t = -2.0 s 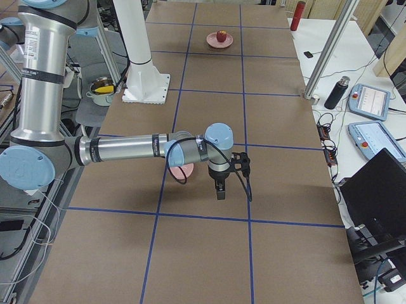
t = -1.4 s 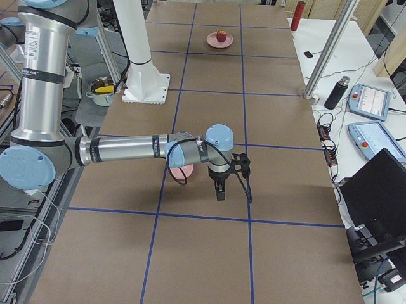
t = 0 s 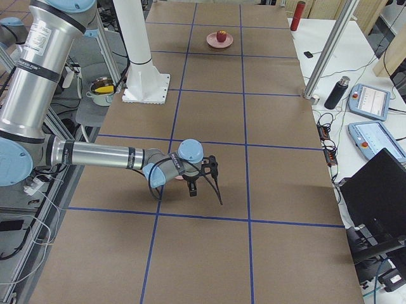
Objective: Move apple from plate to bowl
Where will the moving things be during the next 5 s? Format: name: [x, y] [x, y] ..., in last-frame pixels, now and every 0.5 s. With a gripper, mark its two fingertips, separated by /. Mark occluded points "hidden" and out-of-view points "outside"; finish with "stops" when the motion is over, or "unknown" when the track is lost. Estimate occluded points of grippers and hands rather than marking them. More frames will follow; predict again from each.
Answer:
pink bowl: [181, 170] [181, 170] [182, 170] [186, 164] [193, 156] [215, 124] [235, 93] [239, 88] stops
robot's left gripper: outside/[216, 0] outside/[216, 0] outside/[216, 0] outside/[216, 1] outside/[217, 1] outside/[217, 1] outside/[218, 1] outside/[218, 1] [222, 3]/[221, 8] [225, 10]/[225, 16] [222, 21]/[223, 27]
robot's right gripper: [191, 173]/[193, 191] [184, 166]/[187, 183] [182, 167]/[185, 179] [183, 171]/[183, 172] [195, 162]/[195, 163] [224, 127]/[224, 128] [235, 99]/[235, 99] [241, 95]/[242, 96] [243, 93]/[243, 93] [239, 94]/[239, 95] [239, 89]/[238, 95]

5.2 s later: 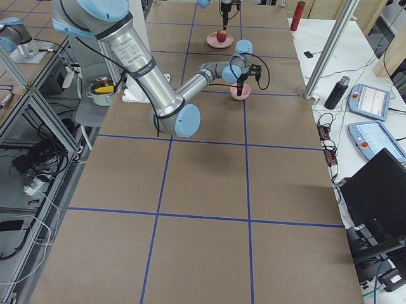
red apple: [221, 36] [221, 36] [221, 36] [222, 36] [224, 39] [229, 52] [235, 66] [238, 76] [239, 82] [239, 88] [239, 90]
robot's left gripper: [221, 25]/[221, 32] [220, 30]/[220, 36] [220, 32]/[220, 39] [219, 36]/[219, 41] [223, 38]/[224, 42] [228, 52]/[230, 57] [236, 70]/[238, 76] [240, 79]/[243, 85] [238, 83]/[240, 90] stops
robot's right gripper: [239, 86]/[238, 96] [237, 90]/[235, 103] [236, 91]/[235, 105] [237, 92]/[235, 106] [240, 102]/[238, 117] [237, 140]/[239, 156] [230, 159]/[233, 177] [229, 161]/[232, 179] [228, 161]/[231, 179] stops

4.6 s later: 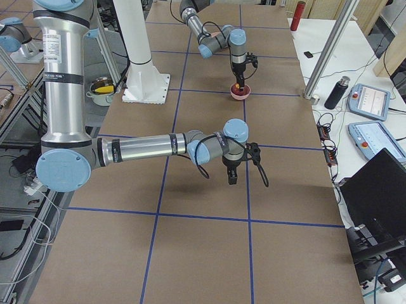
robot's left gripper: [236, 85]/[239, 92] [238, 81]/[241, 88] [231, 57]/[232, 63] [229, 26]/[226, 32] [230, 5]/[225, 12] [229, 3]/[224, 8] [228, 2]/[224, 7] outside/[221, 5] outside/[218, 3] stops
robot's right gripper: [228, 163]/[231, 181] [228, 164]/[230, 182] [230, 162]/[232, 181] [230, 164]/[232, 183] [229, 166]/[232, 185] [230, 167]/[232, 186] [228, 168]/[230, 187] [227, 172]/[228, 191] [226, 171]/[227, 191] [222, 173]/[222, 193] [216, 180]/[217, 200]

